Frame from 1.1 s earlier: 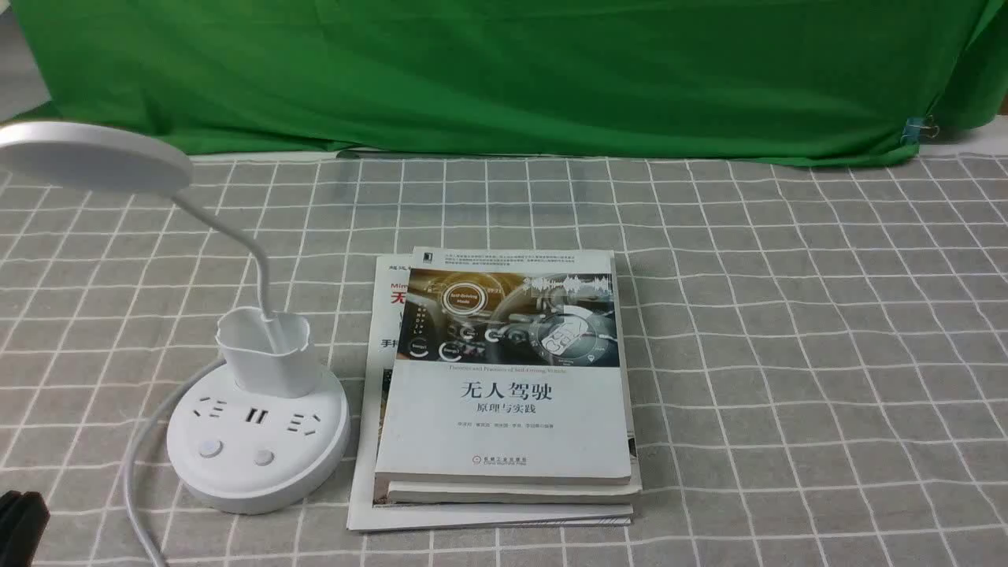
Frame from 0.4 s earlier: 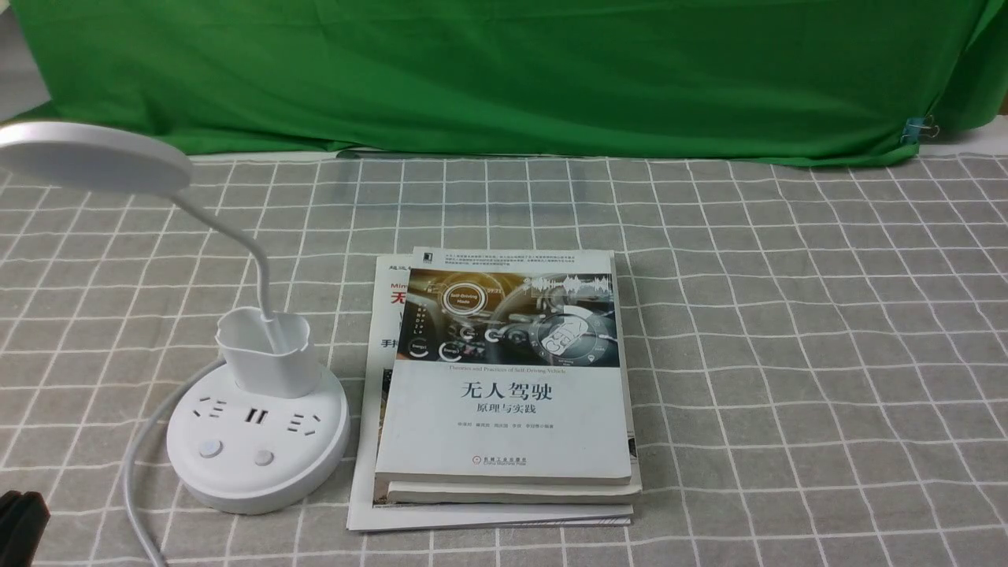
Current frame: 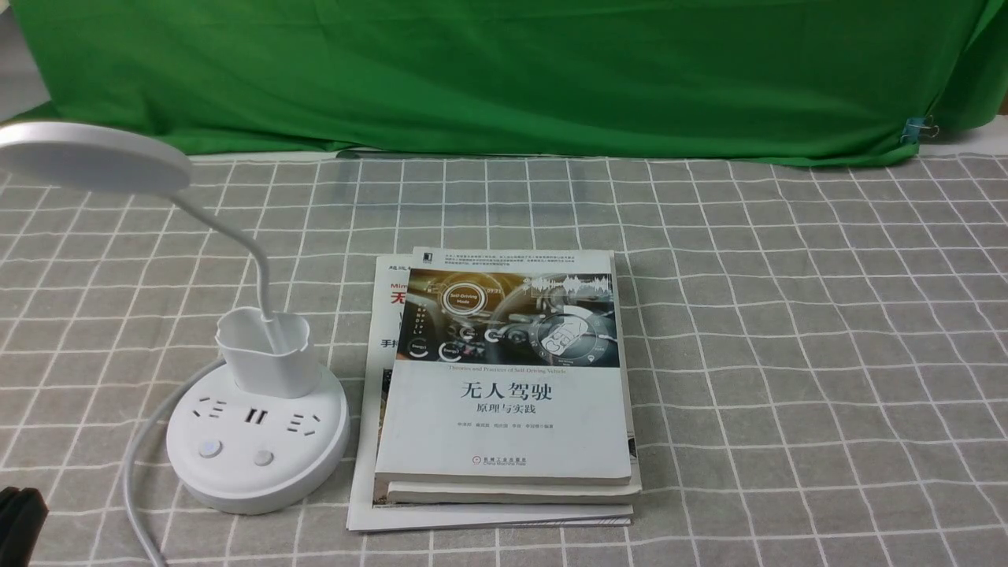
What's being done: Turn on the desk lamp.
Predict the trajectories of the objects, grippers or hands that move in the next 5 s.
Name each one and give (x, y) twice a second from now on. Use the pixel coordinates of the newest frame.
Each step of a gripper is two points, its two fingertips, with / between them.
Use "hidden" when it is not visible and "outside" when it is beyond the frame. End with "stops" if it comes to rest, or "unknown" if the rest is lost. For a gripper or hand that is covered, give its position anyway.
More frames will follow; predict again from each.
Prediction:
robot's left gripper: (21, 508)/(25, 508) outside outside (40, 393)/(43, 392) (158, 422)/(161, 422) (253, 435)/(255, 436) (262, 444)/(265, 445) (274, 440)/(276, 441) (259, 413)/(262, 413) (177, 436)/(180, 436) (78, 388)/(81, 388)

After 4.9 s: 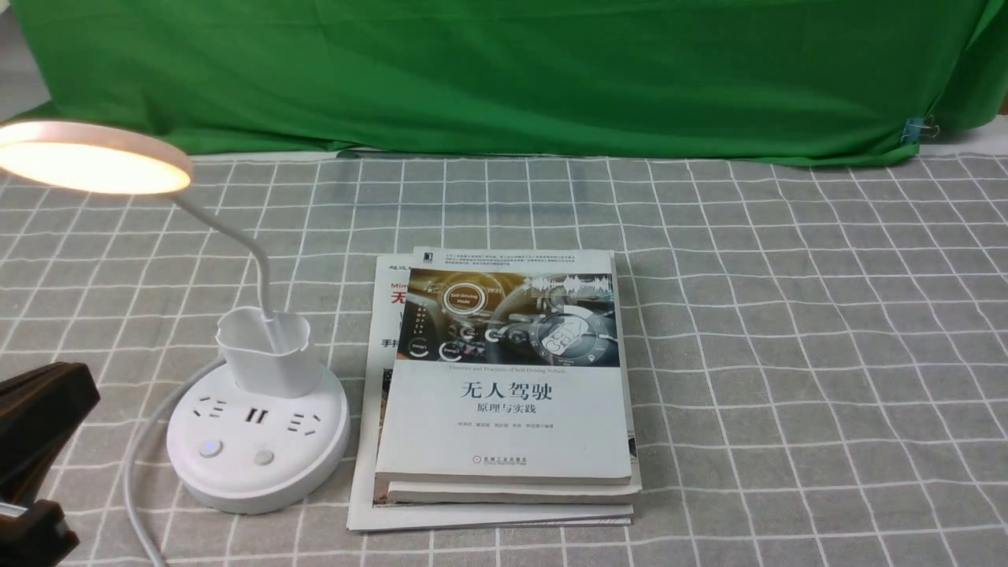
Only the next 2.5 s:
robot's left gripper: (78, 388)/(81, 388) (75, 387)/(79, 388) (15, 428)/(19, 429) (30, 506)/(34, 507) stops

